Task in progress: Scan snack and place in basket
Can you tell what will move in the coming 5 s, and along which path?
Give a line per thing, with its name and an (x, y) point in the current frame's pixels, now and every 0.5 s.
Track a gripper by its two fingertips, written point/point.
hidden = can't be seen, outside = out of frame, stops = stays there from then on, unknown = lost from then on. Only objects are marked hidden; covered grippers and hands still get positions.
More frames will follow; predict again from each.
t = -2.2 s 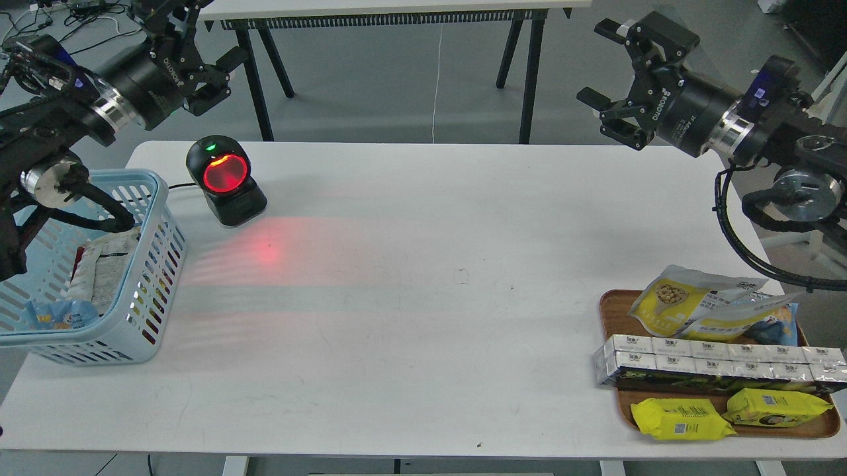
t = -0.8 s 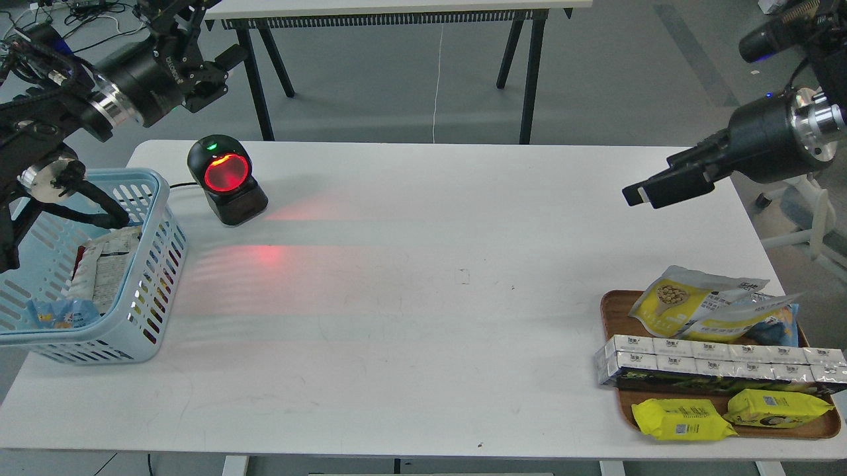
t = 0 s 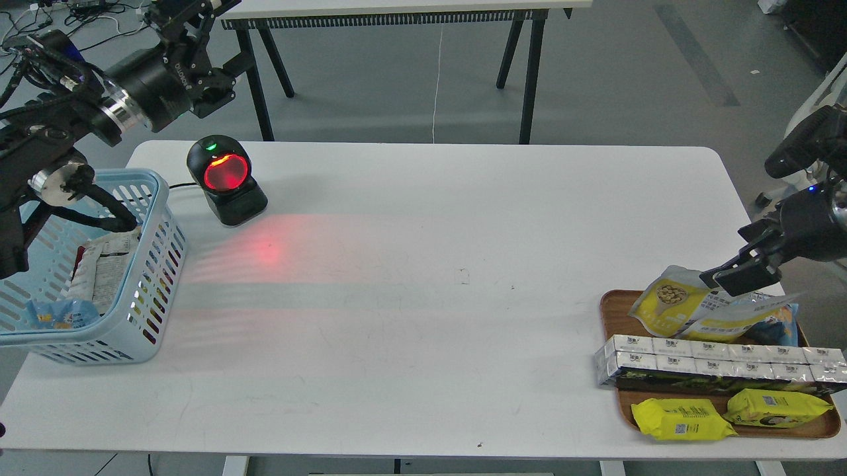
yellow and white snack pouch: (690, 301) (690, 301) (690, 301) (688, 295) (671, 267) (589, 232) (421, 230) (408, 240) (400, 254) (401, 264) (402, 264)
robot's left gripper: (236, 5)/(248, 61) (234, 8)/(246, 64) (230, 9)/(242, 66) (231, 10)/(243, 66) (235, 11)/(248, 67) (232, 10)/(244, 66) outside/(225, 41) outside/(221, 41) outside/(221, 43) outside/(222, 44) outside/(201, 35)
robot's right gripper: (709, 275)/(745, 232) (699, 288)/(731, 245) (655, 286)/(679, 250) (697, 282)/(697, 280) (689, 271)/(689, 270) (607, 199)/(607, 199) (426, 216)/(426, 216) (422, 227)/(422, 227) (410, 250)/(411, 237) (397, 273)/(408, 218) (370, 149)/(407, 113)

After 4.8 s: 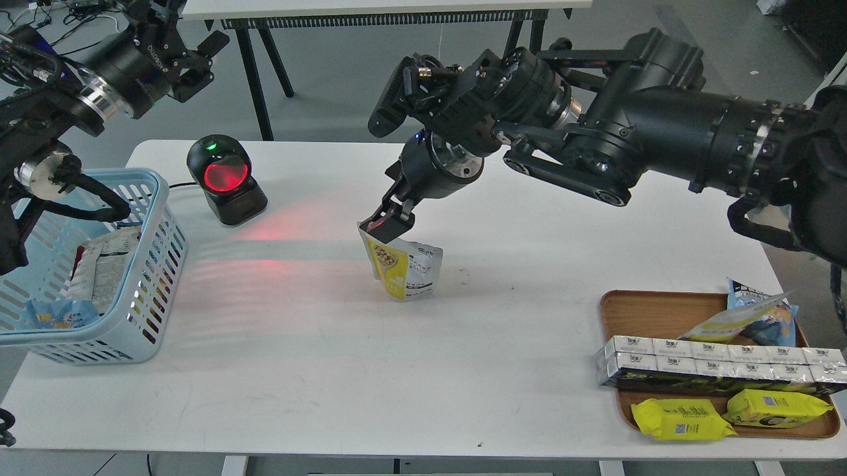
yellow and white snack pouch: (402, 264) (402, 264) (402, 264) (402, 264) (402, 264) (402, 264) (402, 264) (402, 264) (402, 264) (395, 266) (382, 264)
robot's left gripper: outside/(220, 39) outside/(211, 33) outside/(212, 32) outside (447, 174)/(414, 138) (433, 247)/(407, 207) (440, 232)/(416, 189) (417, 263)/(404, 210) (416, 272)/(408, 233) (413, 258)/(413, 257) (406, 249)/(406, 248)
robot's right gripper: (359, 213)/(384, 164) (446, 29)/(486, 44) outside/(609, 50) outside/(639, 44) outside/(670, 30) outside/(676, 38) outside/(675, 47) outside/(682, 45) outside/(689, 50) outside/(699, 52) outside/(702, 59)

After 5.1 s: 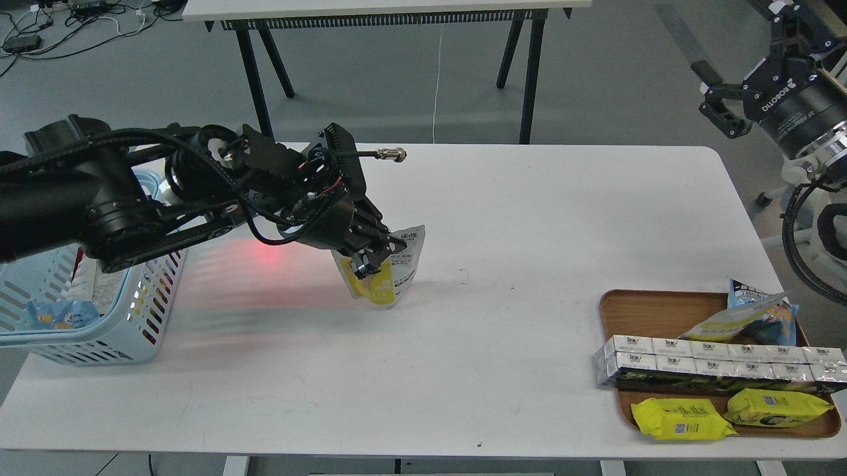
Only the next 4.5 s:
yellow and white snack pouch: (380, 263) (315, 201) (209, 111) (108, 98) (57, 162) (56, 203) (71, 214) stops
robot's left gripper: (397, 239)/(396, 239) (330, 157)/(330, 156) (237, 87)/(236, 86) (73, 38)/(72, 37) (39, 133)/(37, 132) (38, 167)/(33, 164) (84, 162)/(39, 138) outside/(190, 10) outside/(267, 30) (253, 30)/(265, 78)
robot's right gripper: outside/(703, 58) outside/(700, 55) outside/(697, 53) outside/(684, 55) outside/(685, 54) outside/(686, 52) outside/(688, 52) outside/(677, 46) (689, 23)/(652, 82) (606, 70)/(582, 126)

